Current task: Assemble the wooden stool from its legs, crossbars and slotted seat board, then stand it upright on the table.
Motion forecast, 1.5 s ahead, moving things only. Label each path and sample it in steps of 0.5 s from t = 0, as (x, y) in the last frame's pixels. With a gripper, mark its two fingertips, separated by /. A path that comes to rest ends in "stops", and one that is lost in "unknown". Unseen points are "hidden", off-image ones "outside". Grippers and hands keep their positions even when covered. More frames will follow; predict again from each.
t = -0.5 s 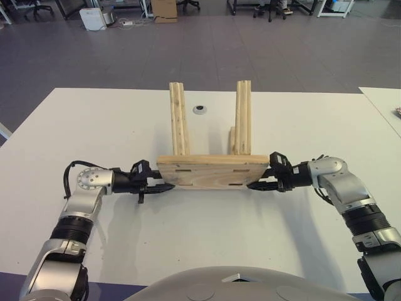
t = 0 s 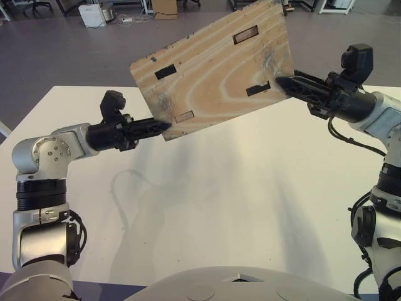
wooden stool: (214, 72) (216, 60) (222, 85) (224, 88)
left gripper: (172, 125)/(166, 125) (161, 43)/(160, 53) (164, 59)/(155, 49) (147, 63)/(143, 60)
right gripper: (276, 80)/(282, 74) (261, 61)/(263, 70) (259, 65)/(265, 81) (264, 71)/(269, 90)

